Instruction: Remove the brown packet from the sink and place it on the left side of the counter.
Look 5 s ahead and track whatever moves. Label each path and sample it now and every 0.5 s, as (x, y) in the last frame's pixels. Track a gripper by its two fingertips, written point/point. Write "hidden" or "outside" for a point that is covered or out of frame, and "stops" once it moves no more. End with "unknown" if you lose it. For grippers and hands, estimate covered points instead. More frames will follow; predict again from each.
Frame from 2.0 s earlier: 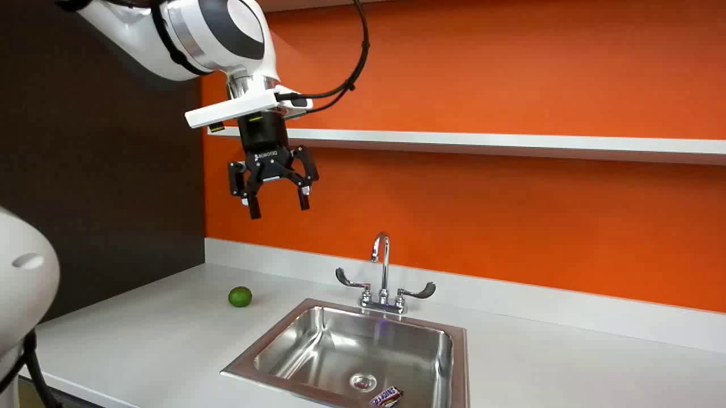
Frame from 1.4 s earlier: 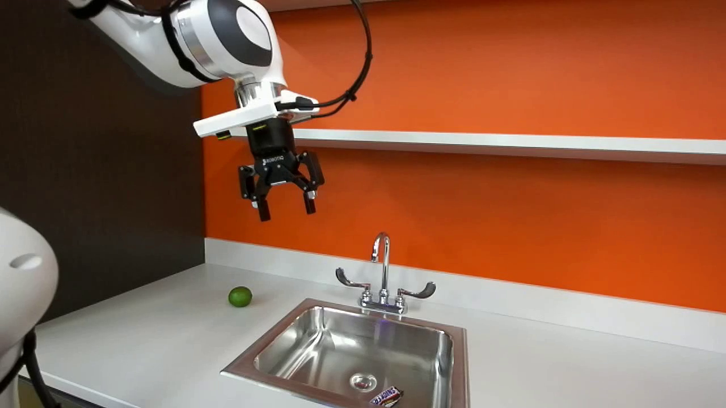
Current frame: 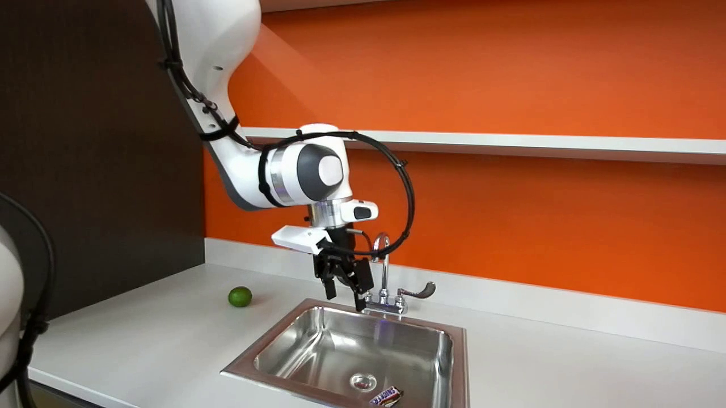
gripper: (362, 308)/(332, 299) (382, 338)/(353, 325) (389, 361)/(361, 348) (389, 382)/(363, 367) (389, 387)/(363, 371) (388, 387)/(363, 371) (387, 395)/(362, 378) (390, 397)/(366, 380) (387, 403)/(364, 386) (388, 406)/(364, 389) outside/(365, 393)

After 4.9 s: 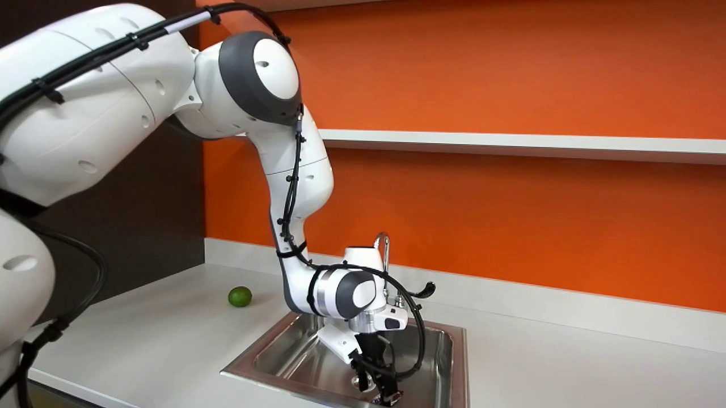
brown Snickers packet: (385, 399) (385, 401) (379, 394) (374, 387) (361, 365) (341, 343) (319, 321) (290, 310) (259, 313) (241, 324) (240, 327)
gripper: outside/(364, 391) outside/(370, 402) (377, 407)/(372, 404) (376, 395)/(371, 392) (364, 370)/(359, 368) (344, 346)/(338, 346) (325, 323)/(318, 324) (296, 309)/(290, 311) (264, 312)/(258, 314) (243, 328)/(236, 330) (256, 321)/(233, 330)

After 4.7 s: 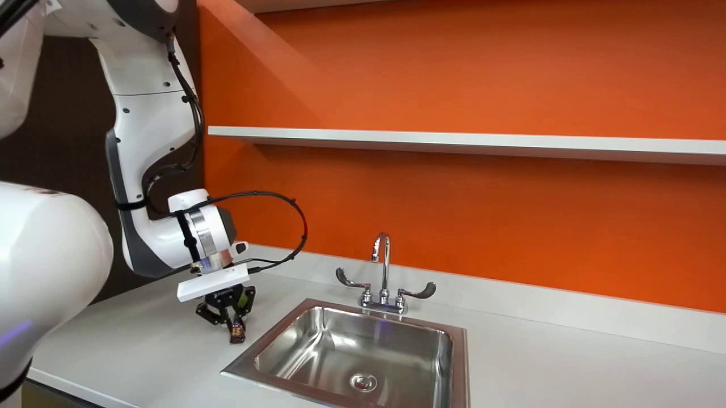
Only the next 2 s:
gripper: (243, 328)/(234, 332) (267, 315)/(238, 326) (289, 304)/(255, 312) (289, 303)/(255, 304) (287, 311)/(254, 307)

